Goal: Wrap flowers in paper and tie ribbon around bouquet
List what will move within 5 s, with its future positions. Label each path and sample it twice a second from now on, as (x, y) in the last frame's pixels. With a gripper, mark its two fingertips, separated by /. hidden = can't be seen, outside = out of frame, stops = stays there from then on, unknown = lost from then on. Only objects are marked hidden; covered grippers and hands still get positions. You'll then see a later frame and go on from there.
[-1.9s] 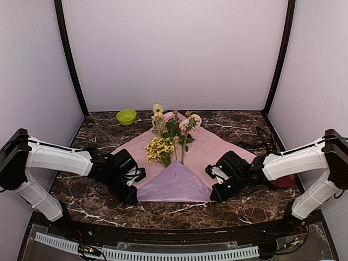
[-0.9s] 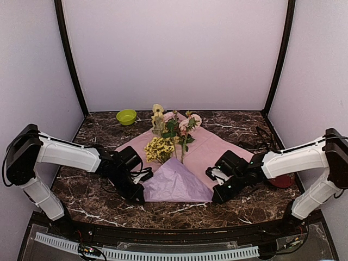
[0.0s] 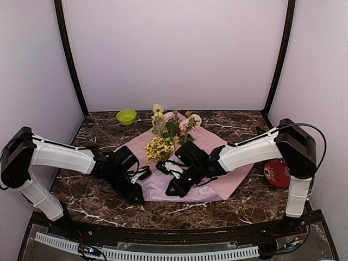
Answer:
pink and purple wrapping paper: (181, 162) (181, 162) (181, 162) (181, 162) (181, 162) (183, 161) (191, 160) (196, 160) stops
robot's left gripper: (141, 201)/(143, 202) (122, 178)/(131, 178) (104, 183)/(116, 179) (112, 179)/(120, 174) (113, 174)/(117, 171) (119, 163)/(119, 163) (145, 139)/(145, 139) (168, 142)/(168, 142) (175, 142)/(175, 142) (176, 142)/(176, 142) (175, 136)/(181, 138)
robot's right gripper: (167, 194)/(167, 193) (169, 191)/(169, 191) (169, 191)/(169, 191) (169, 192)/(169, 192) (169, 192)/(169, 192) (169, 190)/(169, 190) (168, 189)/(168, 189) (175, 185)/(175, 185) (175, 164)/(181, 164) (175, 159)/(177, 159) (187, 170)/(187, 170)

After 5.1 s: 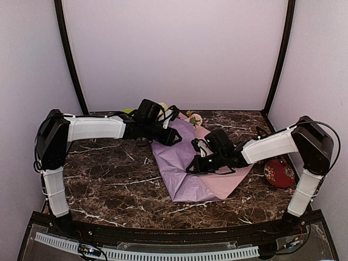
robot's left gripper: (176, 138)/(182, 140) (187, 174)/(189, 181) (189, 183)/(189, 190) (189, 177)/(191, 185) (179, 174)/(182, 179) (177, 178)/(179, 183) (178, 179)/(180, 184) (174, 180)/(176, 186) (169, 188)/(171, 194) (183, 187)/(184, 190) (178, 194)/(178, 197)
robot's right gripper: (187, 170)/(187, 170) (189, 167)/(189, 167) (192, 168)/(192, 168) (197, 173)/(197, 173) (197, 174)/(198, 174) (200, 173)/(202, 173) (203, 159)/(206, 159) (198, 175)/(199, 175) stops

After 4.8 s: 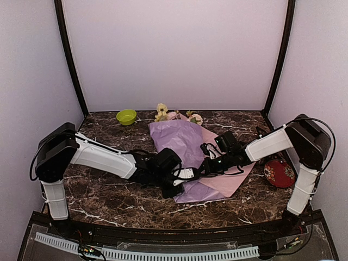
robot's left gripper: (183, 189)/(183, 192) (179, 181)/(180, 185) (182, 167)/(184, 172) (183, 173)/(185, 178) stops
robot's right gripper: (197, 174)/(198, 174) (196, 174)/(198, 174) (196, 173)/(197, 174) (204, 174)/(206, 174) (211, 195)/(213, 194) (228, 188)/(231, 188) (191, 193)/(193, 192) (200, 199)/(203, 198) (215, 199)/(218, 198) (233, 191)/(238, 190) (238, 166)/(248, 169)

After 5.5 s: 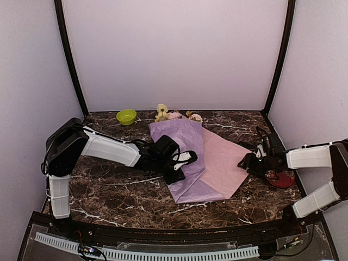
pink and purple wrapping paper: (198, 160) (198, 160) (198, 160) (192, 157) (183, 156) (181, 156) (180, 158) (179, 159) stops
robot's left gripper: (181, 174)/(184, 179) (181, 174)/(184, 179) (181, 174)/(184, 179) (181, 174)/(184, 179) (182, 175)/(185, 181) (178, 177)/(181, 183) (168, 164)/(174, 173) (156, 157)/(162, 160) stops
robot's right gripper: (239, 164)/(247, 170) (249, 159)/(260, 167) (245, 162)/(248, 164) (235, 146)/(236, 146) (194, 130)/(194, 130) (182, 139)/(182, 139) (179, 147)/(180, 147) (174, 146)/(174, 146) (160, 142)/(160, 142) (160, 153)/(160, 153) (160, 147)/(160, 147)

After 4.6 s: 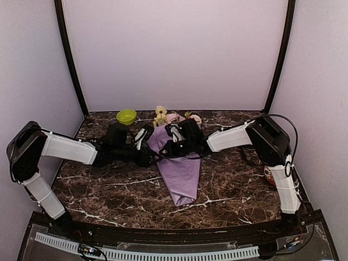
robot's left gripper: (156, 154)/(162, 158) (157, 159)/(164, 163) (161, 158)/(165, 161) (161, 161)/(161, 161) (159, 167)/(160, 168) (130, 153)/(134, 152) (164, 152)/(168, 154) (164, 159)/(167, 160) stops
robot's right gripper: (160, 153)/(161, 153) (160, 144)/(160, 144) (159, 145)/(159, 145) (156, 147)/(164, 146) (170, 173)/(177, 172) (173, 179)/(180, 176) (172, 181)/(179, 177) (175, 199)/(177, 196) (186, 192)/(186, 192) (190, 207)/(190, 206) (182, 189)/(182, 189)

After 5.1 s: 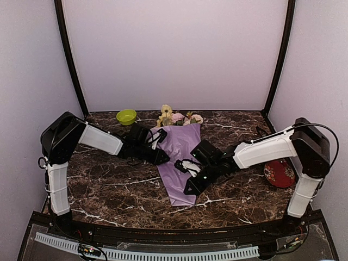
black printed ribbon: (260, 148) (260, 148) (260, 148) (260, 148) (260, 148) (259, 145) (269, 98) (259, 84) (214, 139) (193, 179) (198, 177)
robot's right gripper: (185, 193)/(185, 193) (199, 191)/(199, 190) (201, 143)/(201, 143) (251, 115)/(257, 117) (255, 134)/(264, 136) (254, 121)/(254, 121) outside (243, 30)/(243, 30) (193, 109)/(193, 109) (195, 161)/(205, 154) (215, 149)/(227, 145)

